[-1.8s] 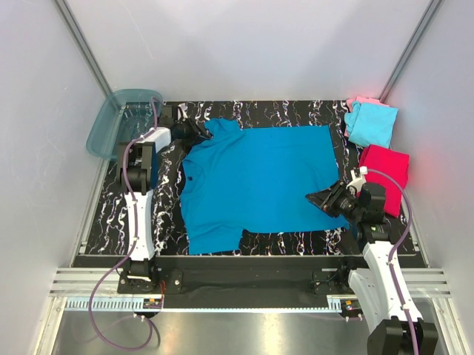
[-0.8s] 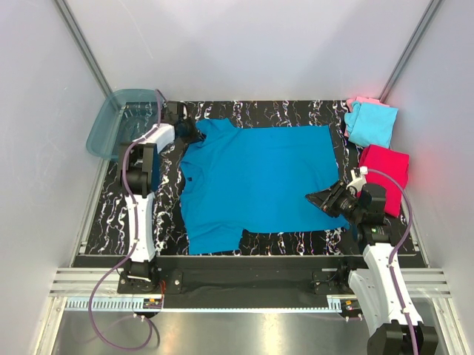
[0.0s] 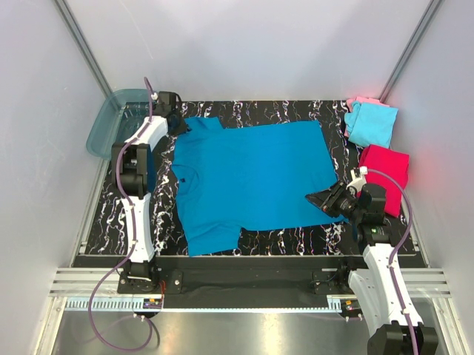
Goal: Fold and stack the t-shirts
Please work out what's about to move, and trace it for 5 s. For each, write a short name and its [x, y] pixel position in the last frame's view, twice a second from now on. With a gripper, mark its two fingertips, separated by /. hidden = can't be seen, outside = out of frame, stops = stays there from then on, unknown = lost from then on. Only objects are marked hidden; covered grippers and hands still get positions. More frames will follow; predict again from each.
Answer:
robot's left gripper: [185, 131]/[185, 131] [181, 135]/[181, 135] [182, 128]/[182, 128] [184, 119]/[184, 119] [176, 128]/[189, 120] [175, 121]/[189, 112] [178, 123]/[189, 114] [180, 121]/[188, 113] [187, 119]/[187, 119] [187, 122]/[187, 122] [187, 114]/[187, 114]
robot's right gripper: [306, 195]/[308, 198] [311, 196]/[315, 201] [320, 196]/[328, 207] [324, 197]/[331, 209] [324, 196]/[332, 208] [324, 190]/[332, 202] [321, 187]/[328, 197] [319, 189]/[326, 199] stops

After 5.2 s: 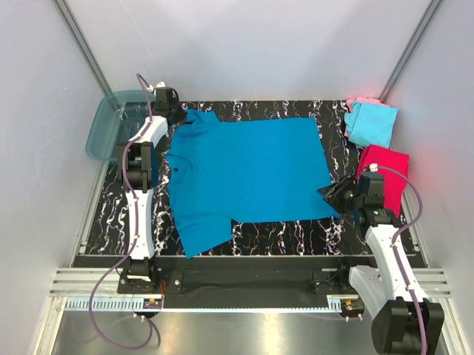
robot's left gripper: [186, 114]/[186, 114] [180, 98]/[180, 98] [171, 107]/[187, 96] [172, 114]/[189, 103] [204, 174]/[221, 168] [197, 238]/[214, 236] [188, 233]/[206, 229] [181, 218]/[203, 213] [185, 206]/[200, 199] [185, 209]/[201, 203] [185, 200]/[199, 194]
robot's right gripper: [319, 190]/[324, 197] [319, 190]/[323, 196] [318, 191]/[323, 197] [319, 189]/[325, 197] [323, 183]/[329, 192] [323, 188]/[330, 198] [329, 197]/[336, 208] [330, 197]/[335, 209] [336, 196]/[341, 209] stops

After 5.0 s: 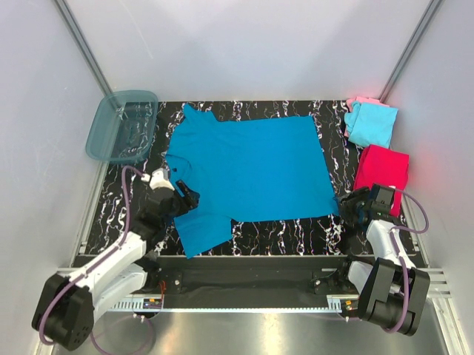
robot's left gripper: [185, 200]/[199, 194] [175, 216]/[185, 209] [177, 233]/[191, 225] [176, 232]/[189, 224] [180, 225]/[193, 218] [180, 224]/[192, 216] [181, 224]/[191, 218] [185, 221]/[185, 221] [182, 215]/[182, 215] [175, 219]/[175, 219] [169, 212]/[169, 212]
robot's right gripper: [335, 197]/[339, 210] [335, 197]/[339, 210] [335, 199]/[339, 212] [335, 204]/[339, 216] [336, 207]/[341, 220] [335, 207]/[340, 220] [335, 205]/[338, 217] [339, 205]/[339, 205] [342, 206]/[342, 206] stops

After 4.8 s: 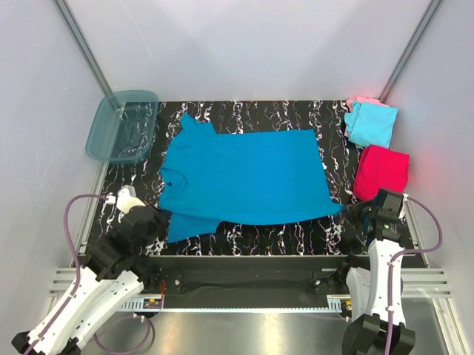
robot's left gripper: [170, 213]/[170, 213] [170, 216]/[170, 216] [170, 205]/[170, 205] [169, 197]/[169, 197] [168, 197]/[168, 197] [168, 194]/[168, 194] [165, 197]/[165, 197] [161, 195]/[161, 195] [164, 189]/[164, 189] [165, 185]/[167, 183] [161, 189]/[176, 177]
robot's right gripper: [344, 207]/[344, 207] [344, 207]/[344, 207] [345, 201]/[345, 201] [344, 189]/[344, 189] [335, 185]/[335, 185] [331, 185]/[331, 185] [333, 182]/[333, 182] [334, 175]/[334, 175] [327, 171]/[327, 171] [324, 177]/[325, 178] [325, 166]/[327, 170]

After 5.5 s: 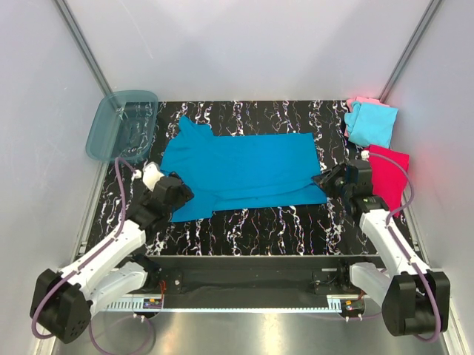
robot's left gripper: [175, 199]/[190, 189] [184, 215]/[198, 206] [186, 226]/[200, 218] [179, 226]/[194, 215] [176, 221]/[189, 208] [183, 218]/[183, 218] [184, 207]/[184, 207] [186, 192]/[186, 192] [182, 174]/[182, 174] [186, 162]/[186, 162] [182, 158]/[184, 156]
robot's right gripper: [313, 177]/[316, 180] [314, 177]/[317, 181] [314, 183]/[317, 186] [313, 187]/[317, 190] [312, 188]/[316, 191] stops

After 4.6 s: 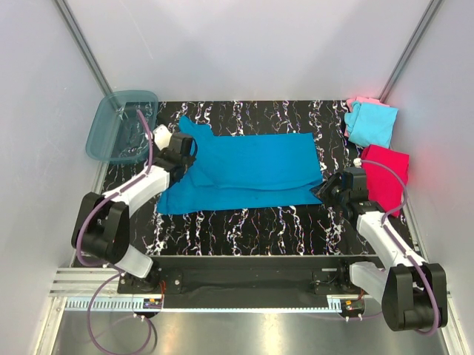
robot's left gripper: [186, 159]/[186, 159] [176, 162]/[190, 152] [184, 167]/[200, 156] [200, 206]/[216, 201] [192, 213]/[208, 209] [191, 213]/[207, 208] [191, 213]/[206, 208] [189, 213]/[206, 208] [185, 161]/[205, 149] [182, 115]/[198, 107] [167, 123]/[181, 117]
robot's right gripper: [311, 189]/[314, 192] [310, 190]/[314, 193] [310, 190]/[313, 194] [308, 179]/[311, 182] [308, 175]/[311, 179] [307, 179]/[309, 183] [309, 175]/[309, 175] [307, 166]/[312, 174] [311, 124]/[317, 133] [322, 120]/[328, 128] [318, 119]/[324, 127]

